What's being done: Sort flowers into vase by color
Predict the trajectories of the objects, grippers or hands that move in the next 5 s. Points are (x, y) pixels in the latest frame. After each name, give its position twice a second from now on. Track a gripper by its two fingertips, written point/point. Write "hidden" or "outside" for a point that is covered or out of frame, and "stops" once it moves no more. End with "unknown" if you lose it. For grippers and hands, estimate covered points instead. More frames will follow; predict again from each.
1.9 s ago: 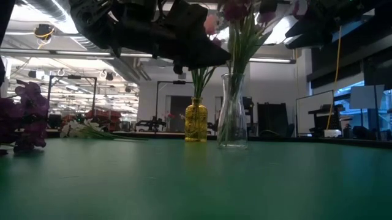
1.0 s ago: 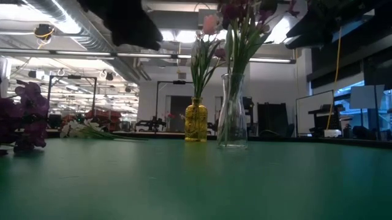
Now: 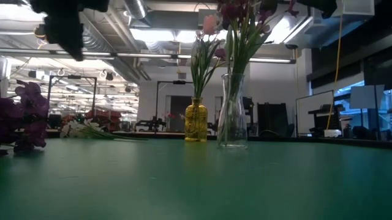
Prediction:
white flower bunch: (95, 130) (95, 130) (95, 130) (95, 130) (95, 130) (95, 130) (95, 130) (92, 131) (85, 131) stops
robot's left gripper: (83, 59)/(82, 48) (62, 73)/(63, 70) (91, 85)/(95, 85) (110, 91)/(120, 91) (103, 119)/(114, 121) (120, 121)/(132, 121) (116, 121)/(127, 121) (117, 140)/(128, 142) (90, 128)/(98, 132) (91, 110)/(104, 112) (77, 134)/(96, 134)

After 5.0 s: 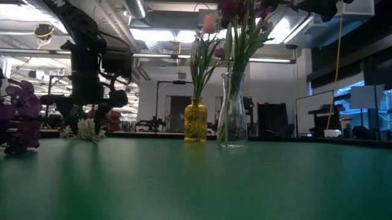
white flower bunch: (85, 131) (85, 131) (96, 128) (131, 103) (163, 50) (189, 16) (190, 14) (199, 13) (198, 15) (181, 21) (179, 28)
robot's left gripper: (77, 134)/(96, 134) (79, 140)/(98, 141) (87, 141)/(96, 141) (128, 116)/(129, 116) (169, 54)/(170, 53) (194, 13)/(195, 13) outside outside outside outside (177, 13)/(178, 12)
robot's right gripper: outside/(297, 7) outside/(297, 8) outside/(298, 8) outside/(299, 12) outside/(303, 19) outside/(303, 18) (316, 2)/(305, 23) (317, 3)/(305, 23) (317, 4)/(305, 24) (315, 4)/(304, 23) (312, 7)/(303, 25)

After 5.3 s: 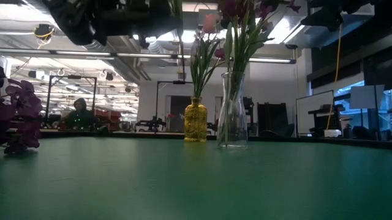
white flower bunch: (179, 29) (181, 28) (182, 28) (182, 28) (183, 28) (187, 31) (188, 33) (189, 36) (190, 41) (193, 53) (195, 60)
robot's left gripper: (181, 23)/(181, 22) (183, 21)/(183, 21) (183, 19)/(183, 19) (184, 17)/(184, 17) (182, 20)/(182, 20) (187, 28)/(187, 27) (191, 31)/(192, 31) (191, 33)/(191, 33) (192, 36)/(192, 35) (195, 46)/(196, 46) (198, 68)/(199, 68)
robot's right gripper: (309, 7)/(301, 24) (311, 11)/(303, 26) (316, 8)/(306, 27) (316, 16)/(305, 35) (316, 12)/(305, 32) stops

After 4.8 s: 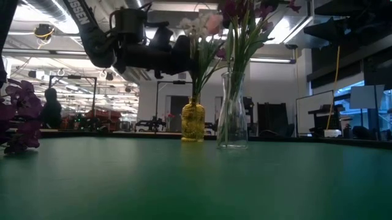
robot's left gripper: (198, 64)/(198, 64) (197, 82)/(197, 82) (196, 82)/(200, 81) (188, 71)/(195, 69) (163, 62)/(168, 57) (129, 60)/(133, 52) (106, 48)/(107, 39) outside outside outside outside
robot's right gripper: (315, 12)/(304, 31) (314, 13)/(304, 31) (314, 13)/(304, 31) (314, 13)/(304, 31) (314, 13)/(304, 31) (316, 18)/(306, 36) (317, 19)/(306, 38) (314, 22)/(305, 40) (313, 19)/(304, 37) (316, 16)/(305, 36) (318, 14)/(306, 35)

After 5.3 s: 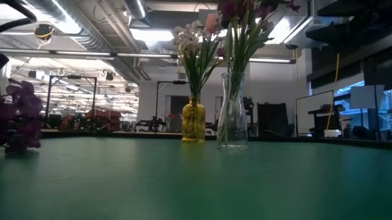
purple flower bunch: (20, 119) (75, 70) (126, 31) (151, 28) hidden hidden hidden hidden (213, 21) (213, 26) (214, 28)
robot's left gripper: outside outside (138, 26)/(139, 26) outside outside outside outside outside outside outside outside
robot's right gripper: (318, 14)/(307, 35) (319, 14)/(307, 35) (319, 15)/(307, 36) (319, 17)/(307, 38) (319, 18)/(308, 39) (321, 23)/(309, 43) stops

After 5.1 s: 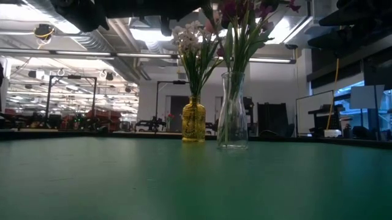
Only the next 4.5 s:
purple flower bunch: (214, 28) (219, 32) (221, 39) (217, 44) (216, 52) (212, 49) (207, 48) (203, 48) (200, 48) (199, 49)
clear glass vase with purple flowers: (233, 111) (233, 111) (227, 112) (213, 111) (203, 110) (203, 109) (201, 109) (198, 110) stops
robot's left gripper: outside (215, 8)/(215, 8) (226, 29)/(227, 28) (221, 51)/(221, 51) (214, 69)/(215, 68) (212, 60)/(217, 55) (201, 69)/(209, 63) (192, 67)/(201, 60) (177, 54)/(185, 46) (148, 26)/(152, 17)
robot's right gripper: (320, 24)/(309, 43) (320, 23)/(309, 43) (320, 24)/(309, 43) (320, 24)/(309, 43) (320, 23)/(309, 43) (320, 23)/(309, 43) (320, 23)/(309, 43) (319, 24)/(308, 43) (319, 24)/(308, 43) (320, 11)/(308, 30)

